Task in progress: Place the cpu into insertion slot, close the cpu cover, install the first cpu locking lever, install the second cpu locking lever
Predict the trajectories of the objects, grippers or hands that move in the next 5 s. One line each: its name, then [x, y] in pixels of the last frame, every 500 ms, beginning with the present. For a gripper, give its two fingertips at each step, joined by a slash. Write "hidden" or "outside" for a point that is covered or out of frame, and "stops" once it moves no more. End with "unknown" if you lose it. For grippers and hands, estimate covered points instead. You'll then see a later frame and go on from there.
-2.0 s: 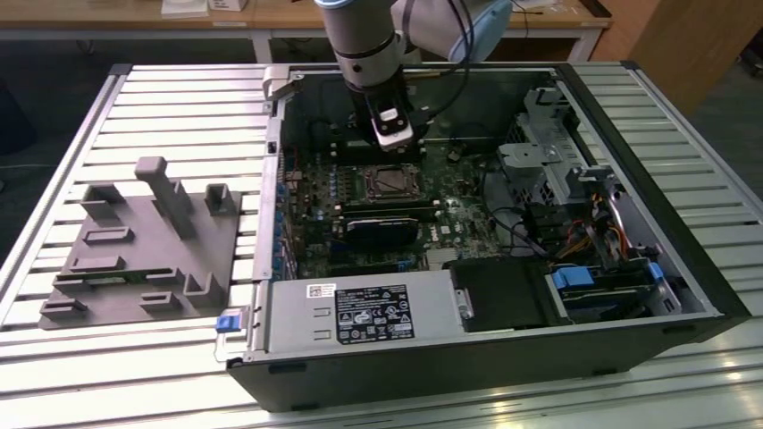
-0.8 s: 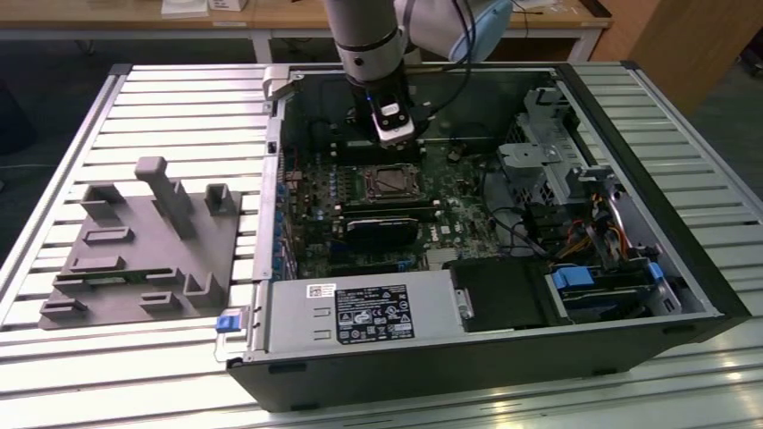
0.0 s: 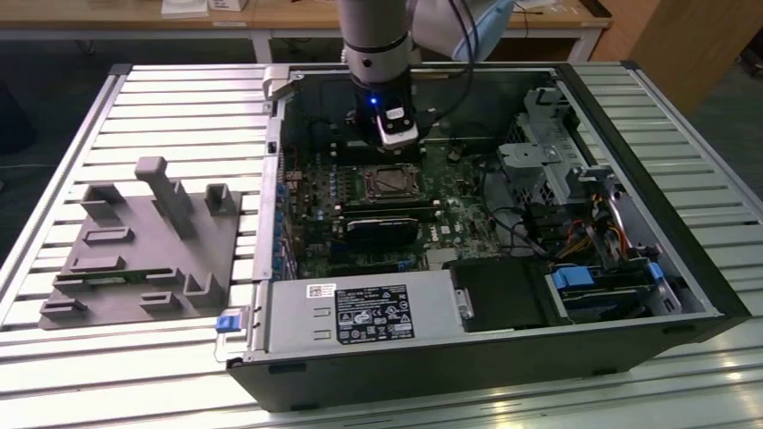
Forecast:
gripper: [393, 168]/[393, 168] [394, 172]/[394, 172] [395, 178]/[395, 178] [395, 183]/[395, 183] [394, 184]/[394, 184] [394, 184]/[394, 184] [394, 183]/[394, 183] [394, 180]/[394, 180] stops

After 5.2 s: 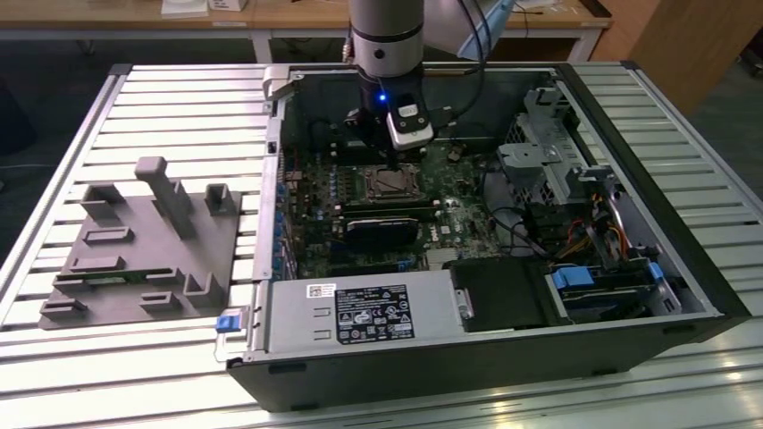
gripper: [395, 174]/[395, 174] [395, 175]/[395, 175] [396, 176]/[395, 176] [396, 178]/[396, 178] [396, 180]/[396, 179] [397, 182]/[396, 182] [397, 184]/[397, 184] [398, 186]/[397, 186] [398, 189]/[398, 189] [399, 192]/[398, 192] [399, 195]/[399, 195]

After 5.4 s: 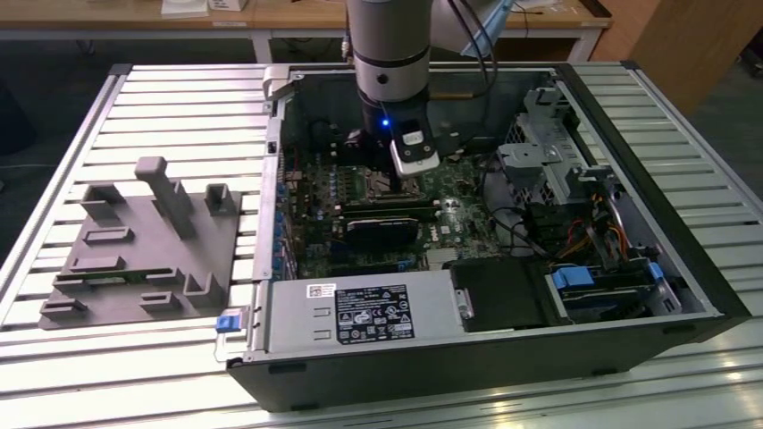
gripper: [398, 196]/[398, 196] [398, 196]/[398, 196] [397, 197]/[397, 197] [396, 198]/[395, 198] [394, 199]/[393, 199] [393, 200]/[393, 200] [392, 202]/[392, 202] [389, 202]/[388, 202] [387, 202]/[386, 202] stops

